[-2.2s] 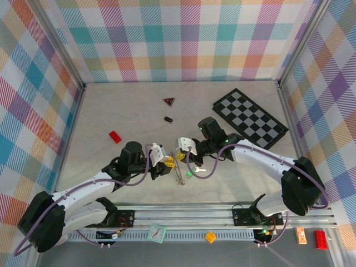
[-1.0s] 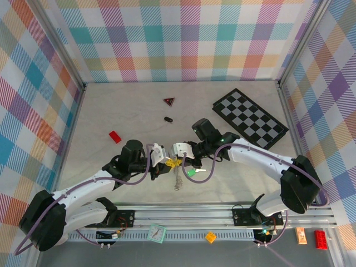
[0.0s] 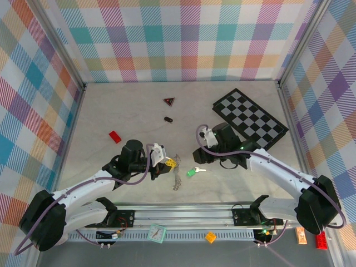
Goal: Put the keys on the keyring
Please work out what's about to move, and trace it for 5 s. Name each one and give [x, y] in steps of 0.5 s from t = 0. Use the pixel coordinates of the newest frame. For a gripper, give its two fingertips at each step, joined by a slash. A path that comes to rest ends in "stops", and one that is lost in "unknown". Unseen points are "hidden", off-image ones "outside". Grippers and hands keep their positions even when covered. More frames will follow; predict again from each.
robot's right gripper: [193, 157]/[200, 154] [184, 167]/[185, 161] [181, 166]/[181, 161] [178, 165]/[178, 162] [178, 164]/[178, 164] [179, 165]/[179, 165] [177, 165]/[177, 165] [177, 165]/[177, 165] [183, 163]/[183, 156] [180, 169]/[180, 164] [178, 165]/[178, 165]

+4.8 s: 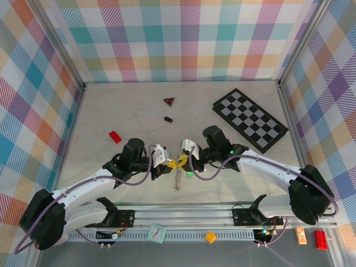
key with green tag: [195, 172] [195, 172] [195, 172] [195, 172] [195, 172] [199, 172] [205, 172] hidden [209, 169] stops
robot's right gripper: [178, 166]/[179, 163] [178, 165]/[178, 165] [178, 165]/[178, 165] [190, 160]/[195, 155] [191, 167]/[197, 166] [192, 168]/[196, 167] [206, 175]/[207, 175] [199, 176]/[206, 175] [203, 169]/[208, 168] [205, 162]/[210, 161] [202, 163]/[205, 162]

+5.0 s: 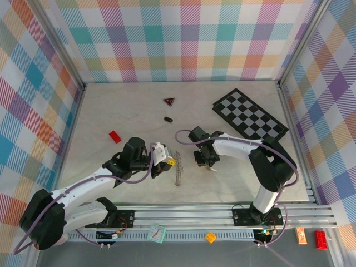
robot's right gripper: [201, 163]/[206, 162] [204, 158]/[207, 158] [209, 163]/[215, 162] [200, 165]/[207, 163] [200, 165]/[206, 163] [203, 165]/[206, 164] [203, 166]/[206, 165] [205, 165]/[206, 165] [202, 164]/[202, 164] stops

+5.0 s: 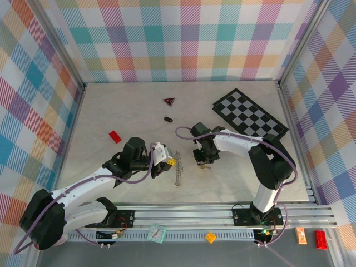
key with green tag: [204, 165] [204, 165] [204, 165] [204, 165] [205, 165] hidden [194, 160] [188, 161] [182, 163] [179, 164] [178, 163]
robot's right gripper: [200, 163]/[203, 163] [201, 163]/[202, 163] [202, 163]/[202, 163] [201, 164]/[203, 164] [202, 165]/[203, 165] [201, 161]/[201, 161] [195, 157]/[195, 157] [187, 160]/[187, 160] [182, 165]/[182, 165] [179, 162]/[179, 162] [179, 162]/[179, 162]

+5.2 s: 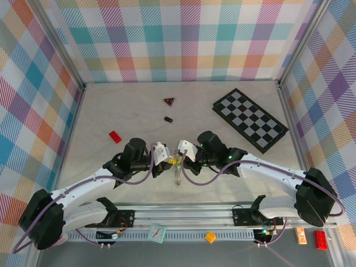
key with green tag: [178, 163] [178, 164] [178, 164] [178, 163] [177, 163] [176, 160] [177, 159] [177, 158] [177, 158] [177, 156] [179, 153]
robot's right gripper: [179, 162]/[179, 162] [179, 161]/[179, 161] [179, 161]/[179, 161] [178, 161]/[178, 161] [178, 160]/[178, 160] [178, 158]/[178, 158] [178, 159]/[178, 159] [179, 158]/[179, 158] [177, 158]/[177, 158] [178, 157]/[181, 155] [186, 158]/[189, 153]

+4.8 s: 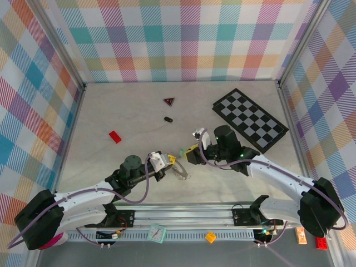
large metal keyring with small rings: [177, 166] [178, 168] [178, 168] [178, 169] [175, 168] [170, 167] [167, 165] stops
robot's left gripper: [175, 159]/[175, 159] [176, 161]/[176, 161] [178, 162]/[178, 162] [177, 160]/[177, 161] [177, 161]/[177, 161] [171, 159]/[171, 159] [162, 155]/[162, 155] stops
robot's right gripper: [184, 155]/[187, 152] [182, 163]/[183, 156] [180, 163]/[180, 160] [179, 163]/[179, 163] [178, 163]/[178, 163] [185, 154]/[189, 146] [182, 151]/[188, 149] [180, 155]/[184, 153] stops

